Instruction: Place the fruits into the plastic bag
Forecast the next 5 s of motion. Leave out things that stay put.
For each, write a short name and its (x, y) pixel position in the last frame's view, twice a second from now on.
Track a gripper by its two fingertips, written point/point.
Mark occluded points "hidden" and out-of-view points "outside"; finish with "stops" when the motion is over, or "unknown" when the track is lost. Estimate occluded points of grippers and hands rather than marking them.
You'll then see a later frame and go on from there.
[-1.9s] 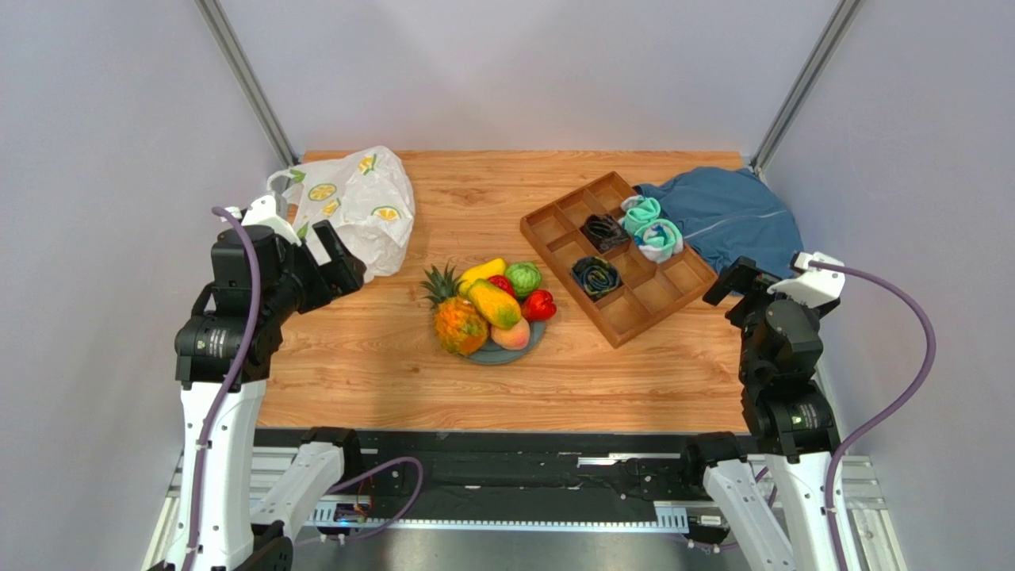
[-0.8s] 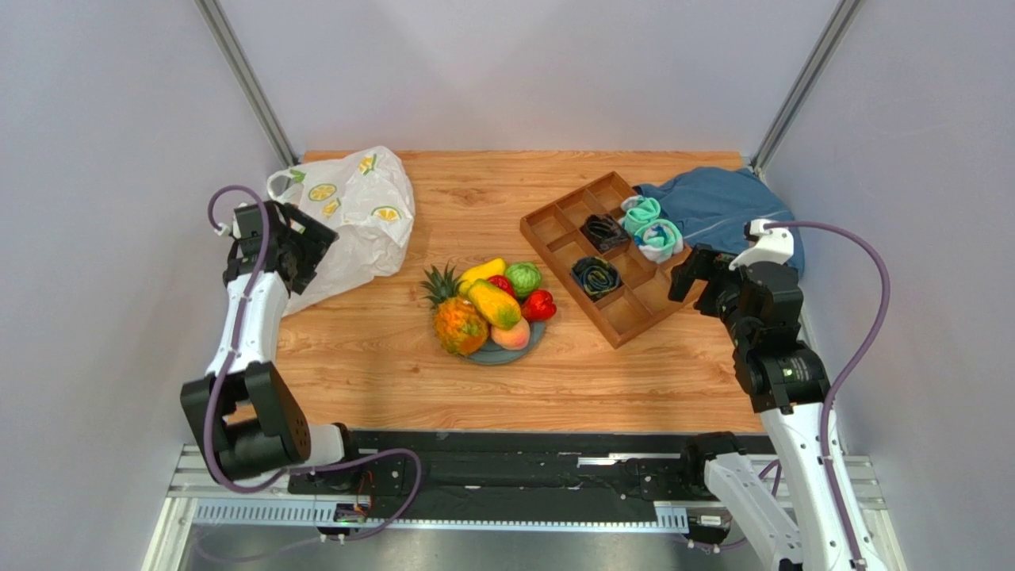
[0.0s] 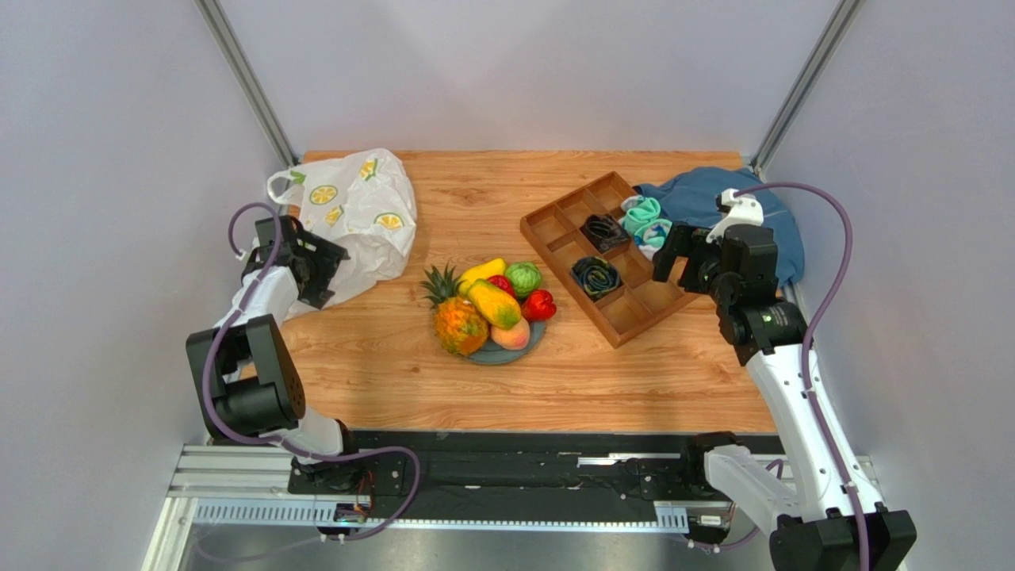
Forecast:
white plastic bag with lemon print: (349, 222) (348, 221) (336, 223) (306, 237) (311, 258) (327, 266) (330, 267) (323, 267) (316, 263) (318, 254) (317, 248)
robot's left gripper: (331, 290)/(345, 256) (342, 301)/(353, 269) (334, 270)/(334, 270) (284, 242)/(284, 242) (322, 276)/(322, 276) (343, 297)/(343, 297) (346, 299)/(346, 299) (347, 300)/(349, 300) (287, 265)/(341, 255) (239, 263)/(289, 231) (231, 266)/(267, 223)
robot's right gripper: (656, 257)/(702, 264) (654, 257)/(700, 264) (654, 257)/(700, 263) (623, 260)/(666, 261) (560, 263)/(600, 260) (440, 264)/(475, 246) (388, 293)/(415, 268) (379, 269)/(380, 268) (367, 258)/(367, 258) stops

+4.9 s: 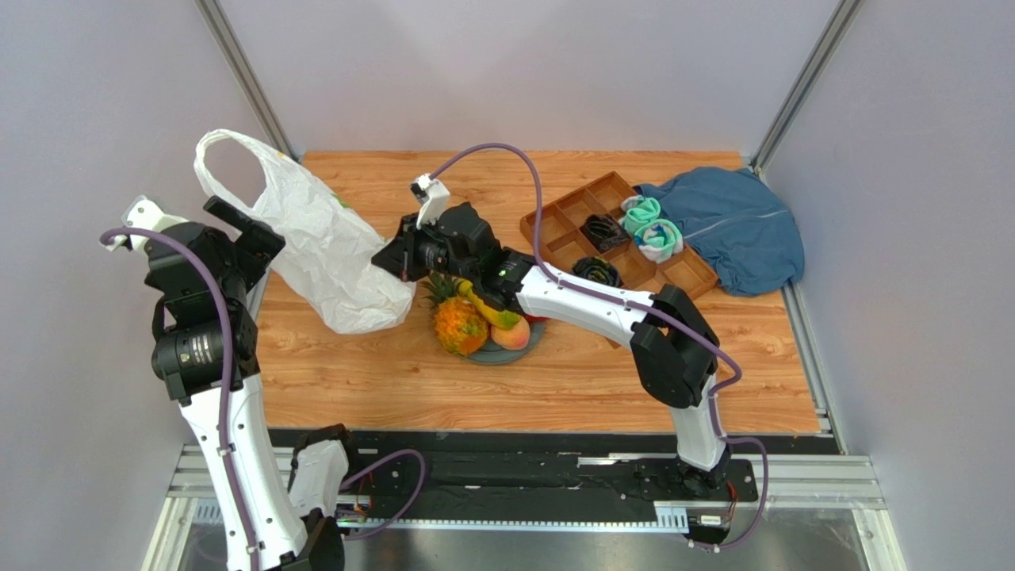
white plastic bag with lemon print: (317, 247) (317, 249) (322, 249) (325, 268) (324, 309) (327, 321) (332, 324) (337, 322) (350, 293) (359, 281) (366, 293)
robot's left gripper: (227, 267)/(264, 225) (239, 233)/(260, 191) (258, 200)/(258, 200) (299, 220)/(299, 220) (324, 286)/(324, 286) (335, 302)/(335, 302) (339, 304)/(339, 304) (343, 304)/(343, 304) (326, 272)/(370, 275) (283, 250)/(332, 238) (274, 248)/(317, 223)
robot's right gripper: (375, 258)/(375, 258) (373, 262)/(373, 262) (367, 268)/(369, 268) (360, 296)/(388, 279) (410, 247)/(446, 234) (382, 263)/(417, 262) (364, 309)/(393, 311) (358, 324)/(359, 324) (375, 270)/(376, 270) (376, 275)/(376, 275) (397, 293)/(397, 293)

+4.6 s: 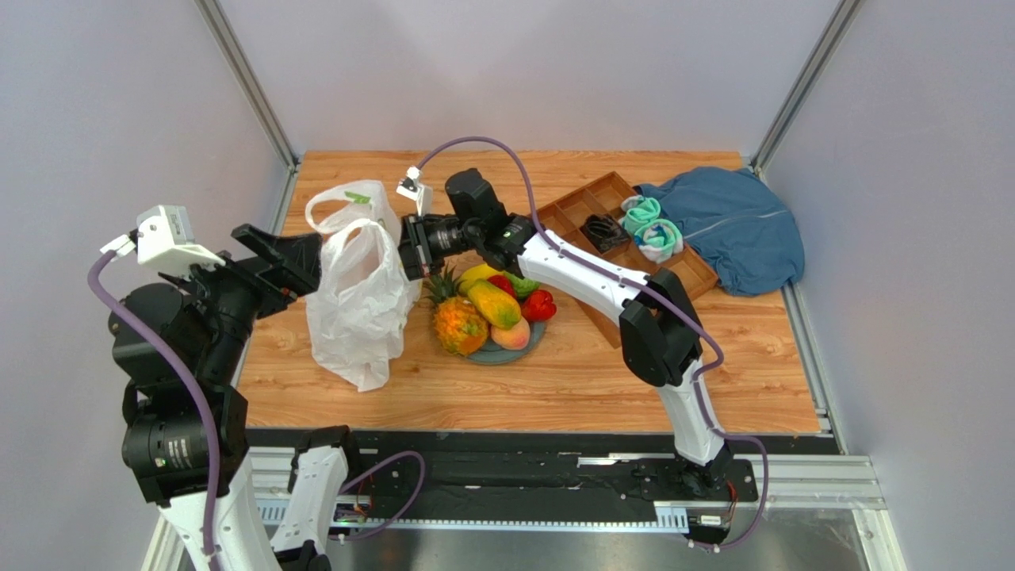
white plastic bag with lemon print: (360, 285) (367, 295) (373, 301) (373, 307) (364, 308) (354, 310) (355, 314) (359, 315) stops
robot's left gripper: (268, 254)/(316, 233) (304, 253)/(343, 230) (348, 281)/(378, 259) (367, 270)/(378, 263) (332, 262)/(332, 262) (312, 299)/(312, 299) (314, 304)/(314, 304) (321, 303)/(321, 303) (328, 308)/(328, 308) stops
robot's right gripper: (381, 282)/(381, 282) (399, 293)/(399, 293) (404, 300)/(404, 300) (405, 304)/(405, 304) (405, 300)/(405, 299) (414, 292)/(419, 288) (424, 277)/(450, 256) (491, 307)/(521, 281) (493, 322)/(521, 292) (487, 318)/(513, 287) (495, 322)/(512, 301)

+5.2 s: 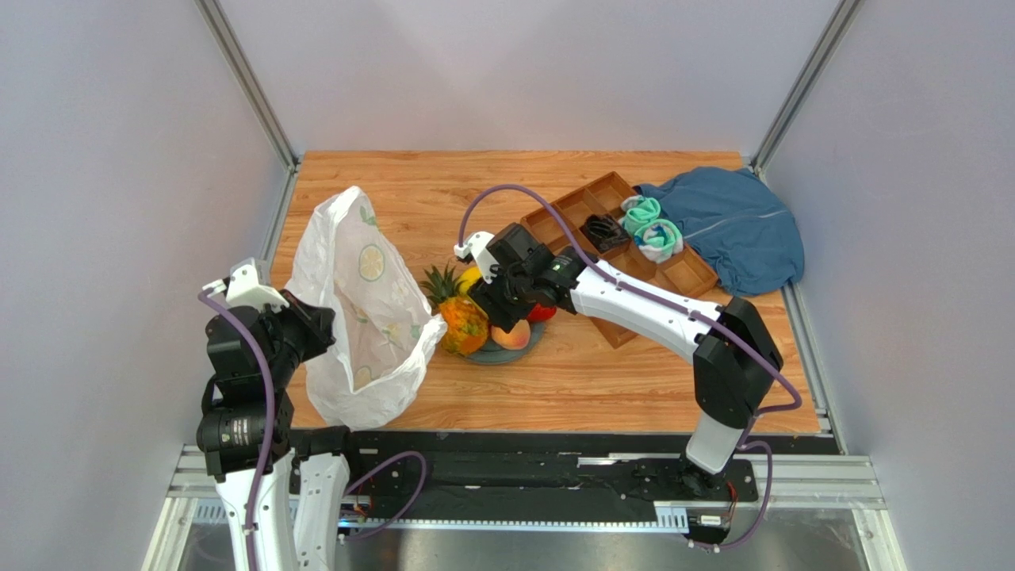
yellow-green mango: (493, 301) (504, 265) (419, 280) (380, 313) (389, 357) (389, 368) stops
robot's right gripper: (495, 322)/(512, 301) (504, 294)/(523, 272) (425, 273)/(442, 249) (386, 334)/(399, 312) (391, 349)/(410, 321) (388, 351)/(409, 321) (395, 313)/(416, 280) (483, 257)/(508, 241) (492, 283)/(510, 273) (490, 287)/(502, 280) (491, 288)/(501, 282)

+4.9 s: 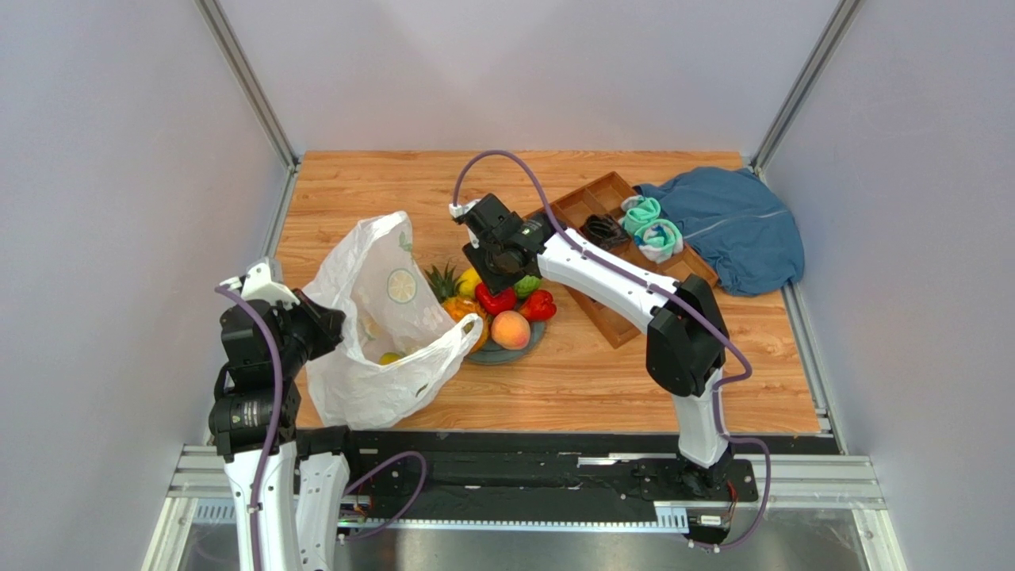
red bell pepper: (495, 295) (495, 295) (495, 295) (494, 295) (493, 293) (492, 288) (490, 273) (465, 243) (421, 302) (395, 347) hidden
robot's right gripper: (492, 289)/(501, 283) (492, 291)/(499, 286) (493, 288)/(494, 288) (491, 287)/(492, 287) (490, 286)/(491, 285) (491, 277)/(492, 276) (492, 263)/(493, 263) (473, 229)/(474, 228) (423, 289)/(424, 288) (389, 336)/(390, 335) (375, 348)/(398, 332)

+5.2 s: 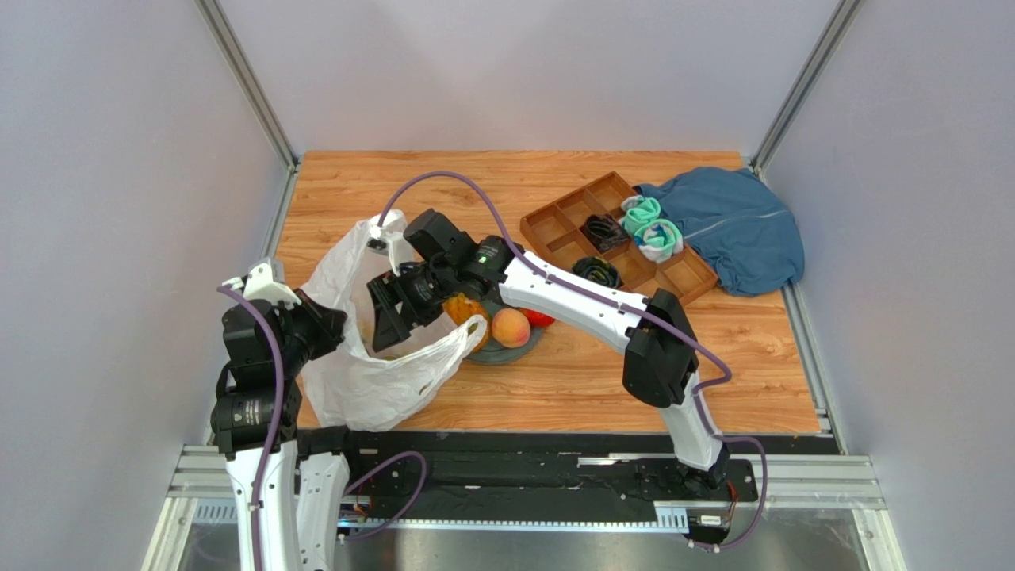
red-orange mango: (538, 311) (538, 311) (538, 311) (538, 311) (538, 311) (538, 311) (538, 311) (542, 309) (557, 307) (565, 274) (495, 257)
robot's right gripper: (376, 348)/(398, 332) (382, 317)/(404, 300) (507, 259)/(541, 254) (536, 301)/(571, 300) (537, 301)/(568, 304) (533, 309)/(562, 312) (532, 310)/(554, 313) (535, 308)/(554, 311) (551, 308)/(572, 309) (562, 276)/(586, 275) (505, 256)/(526, 250)

